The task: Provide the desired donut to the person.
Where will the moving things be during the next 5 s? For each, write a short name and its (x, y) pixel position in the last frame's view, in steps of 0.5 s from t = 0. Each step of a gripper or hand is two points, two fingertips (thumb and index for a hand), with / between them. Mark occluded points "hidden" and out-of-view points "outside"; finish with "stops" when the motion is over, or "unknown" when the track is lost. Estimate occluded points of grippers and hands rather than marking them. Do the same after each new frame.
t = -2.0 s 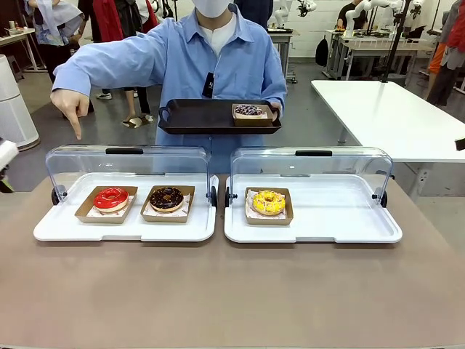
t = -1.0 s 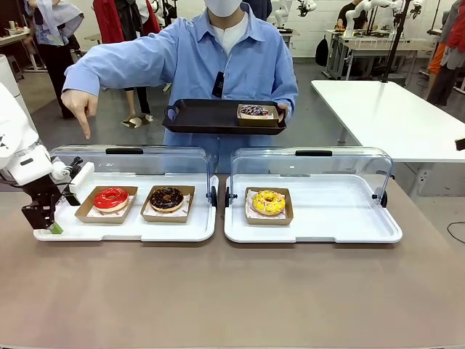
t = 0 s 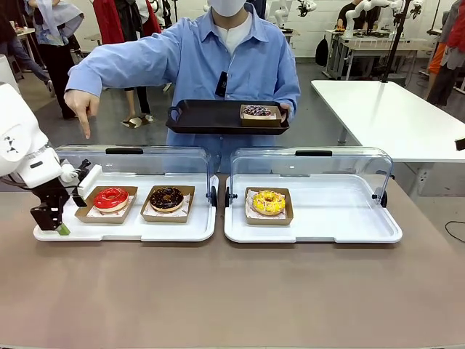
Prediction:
red glazed donut in paper box: (107, 204) (107, 204) (107, 204) (107, 204) (107, 205) (106, 205) (97, 200) (87, 186) (84, 155) (85, 149) (85, 149)
black serving tray: (227, 117) (228, 117) (228, 117) (227, 117) (227, 117) (226, 117) (226, 119) (225, 120) (225, 120) (223, 119) (219, 121)
human hand on the left: (92, 116)/(88, 138) (93, 116)/(89, 138) (94, 116)/(90, 137) (93, 116)/(89, 138) (93, 116)/(89, 138) (98, 116)/(92, 137) (129, 115)/(126, 132) (166, 113)/(164, 125) (178, 110)/(171, 122) (175, 108)/(167, 120) (168, 110)/(158, 124)
robot's left gripper: (66, 234)/(83, 208) (74, 237)/(90, 213) (76, 232)/(91, 208) (83, 227)/(87, 222) (83, 228)/(87, 222) (85, 223)/(85, 223) (76, 214)/(76, 214) (57, 201)/(57, 201) (52, 168)/(53, 168) (53, 164)/(54, 164) (54, 161)/(54, 161)

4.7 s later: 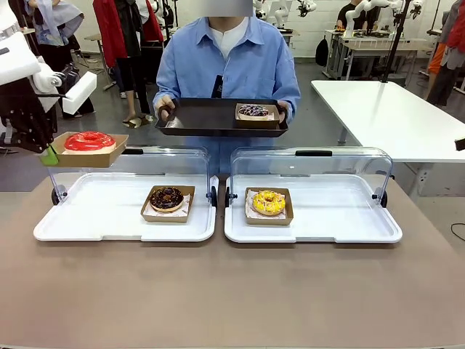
red glazed donut in paper box: (85, 149) (86, 149) (86, 149) (107, 123) (144, 110) (169, 114) (181, 123) (185, 127) (187, 127) (187, 126) (183, 126)
black serving tray: (222, 118) (217, 124) (212, 135) (212, 135) (212, 135) (212, 135) (212, 135) (212, 134) (214, 134) (214, 132) (210, 132)
sprinkled purple donut in paper box: (257, 115) (257, 121) (255, 133) (255, 133) (255, 133) (255, 132) (255, 132) (255, 132) (256, 132) (256, 130) (252, 129)
human hand on the left: (174, 107)/(166, 120) (163, 112)/(153, 127) (155, 121)/(144, 135) (155, 121)/(144, 135) (154, 120)/(145, 135) (154, 120)/(145, 135) (155, 119)/(145, 135) (155, 119)/(146, 135) (155, 119)/(147, 134) (155, 117)/(147, 132) (148, 116)/(144, 133)
human hand on the right: (278, 103)/(280, 121) (278, 107)/(285, 127) (282, 119)/(284, 138) (283, 118)/(284, 138) (283, 117)/(284, 137) (283, 117)/(284, 137) (283, 118)/(284, 137) (283, 117)/(284, 136) (283, 117)/(285, 135) (283, 116)/(284, 135) (278, 116)/(280, 134)
robot's left gripper: (54, 162)/(54, 162) (54, 161)/(54, 161) (54, 161)/(55, 160) (74, 136)/(75, 136) (125, 115)/(125, 115) (160, 124)/(160, 124) (167, 140)/(170, 133) (167, 140)/(172, 129) (164, 141)/(171, 123) (142, 137)/(152, 120) (45, 154)/(65, 134)

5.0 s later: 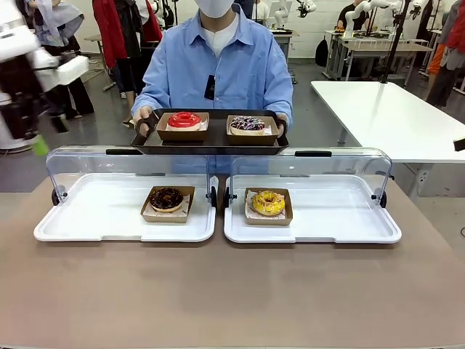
red glazed donut in paper box: (183, 126) (182, 123) (194, 117) (211, 111) (238, 105) (296, 100) (335, 100) (369, 109) (384, 116) (393, 123) (400, 128)
black serving tray: (210, 132) (210, 129) (223, 123) (238, 117) (264, 110) (317, 101) (340, 98) (367, 105) (380, 112) (389, 119) (396, 125)
sprinkled purple donut in paper box: (252, 129) (251, 126) (261, 120) (273, 112) (294, 103) (336, 92) (344, 87) (362, 95) (372, 102) (380, 109) (387, 114)
human hand on the left: (148, 116)/(144, 133) (145, 114)/(142, 131) (158, 111)/(155, 127) (176, 107)/(172, 122) (203, 105)/(203, 116) (267, 103)/(275, 113) (323, 107)/(331, 113) (373, 120)/(369, 125) (392, 127)/(386, 133) (402, 134)/(397, 140) (411, 139)/(406, 146)
human hand on the right: (278, 116)/(280, 134) (276, 114)/(278, 131) (283, 109)/(286, 124) (291, 103)/(295, 116) (305, 95)/(310, 105) (317, 87)/(324, 95) (335, 80)/(334, 87) (344, 88)/(343, 96) (352, 95)/(350, 102) (360, 102)/(357, 108) (366, 107)/(363, 113)
robot's left gripper: (45, 154)/(65, 134) outside/(17, 143) outside/(17, 143) outside/(17, 143) outside/(3, 145) outside outside outside stops

